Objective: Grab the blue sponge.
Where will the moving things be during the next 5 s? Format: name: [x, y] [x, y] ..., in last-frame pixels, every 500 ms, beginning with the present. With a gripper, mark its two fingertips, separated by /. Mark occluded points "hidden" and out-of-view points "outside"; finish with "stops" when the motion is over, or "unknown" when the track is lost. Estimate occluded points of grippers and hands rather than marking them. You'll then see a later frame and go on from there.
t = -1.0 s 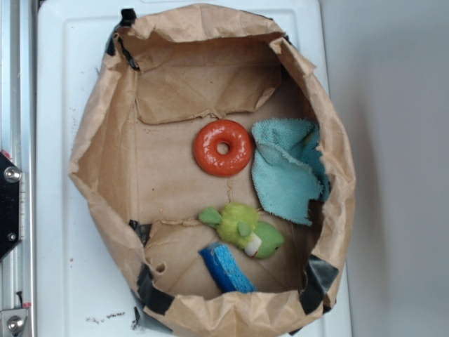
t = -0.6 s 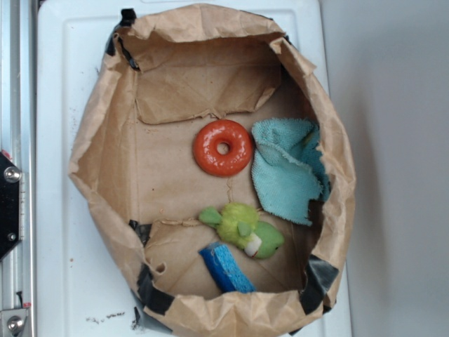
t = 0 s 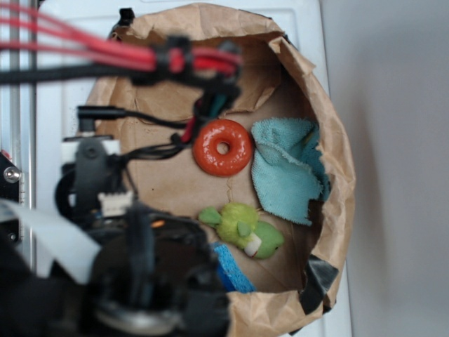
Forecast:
black robot gripper: [95, 235]/[95, 154] [112, 200]/[147, 137] [168, 179]/[221, 123] [196, 227]/[250, 177] [196, 256]/[253, 204] [182, 262]/[242, 214] [182, 277]/[243, 226] [180, 275]/[246, 229] [179, 274]/[249, 232] [191, 277]/[254, 233] [203, 281]/[260, 235]

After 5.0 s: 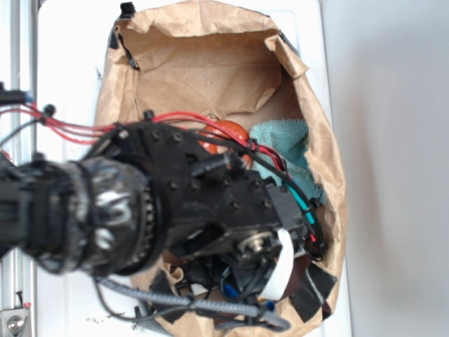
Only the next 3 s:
blue sponge: [226, 274] hidden hidden hidden hidden hidden [181, 176]
green plush toy: hidden [264, 208] [240, 195] [221, 189] [215, 185] hidden hidden
black robot gripper: [203, 281]/[260, 235] [223, 287]/[260, 238] [196, 284]/[246, 235] [223, 293]/[246, 244] [235, 295]/[242, 256] [212, 255]/[218, 224] [186, 195]/[193, 158]

